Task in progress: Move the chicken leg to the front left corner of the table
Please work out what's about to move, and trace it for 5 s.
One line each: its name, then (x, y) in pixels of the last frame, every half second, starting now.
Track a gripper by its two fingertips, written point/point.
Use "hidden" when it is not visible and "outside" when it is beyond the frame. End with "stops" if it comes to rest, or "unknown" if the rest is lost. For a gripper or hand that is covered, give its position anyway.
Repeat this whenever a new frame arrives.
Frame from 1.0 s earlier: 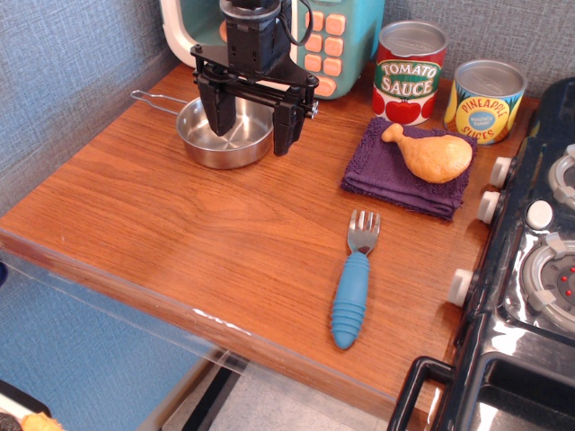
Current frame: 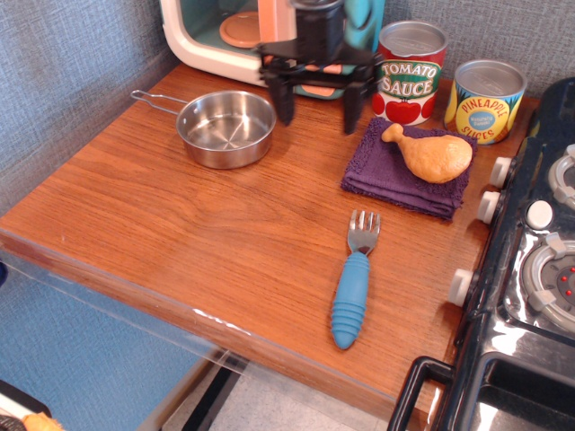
toy chicken leg: (431, 155) (431, 155) (429, 161) (429, 164) (429, 165) (436, 170) (444, 136) (394, 114) (212, 96) (121, 134) (72, 165)
black robot gripper: (286, 123)/(349, 132) (346, 118)/(409, 119) (358, 143)/(419, 144) (360, 162)/(419, 161) (361, 166)/(420, 164) (383, 151)/(413, 151) (398, 111)/(422, 112) (359, 88)/(384, 89) (210, 62)/(234, 66) (138, 103)/(157, 111) (100, 132)/(116, 141)

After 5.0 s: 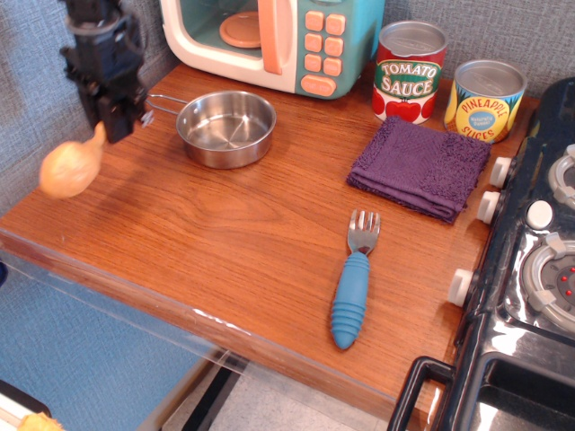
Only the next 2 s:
toy chicken leg: (72, 165) (55, 184) (97, 195) (69, 199) (70, 199)
black robot gripper: (100, 132)/(116, 141) (84, 153)/(99, 162) (84, 154)/(114, 168) (105, 118)/(144, 136) (128, 126)/(171, 148)

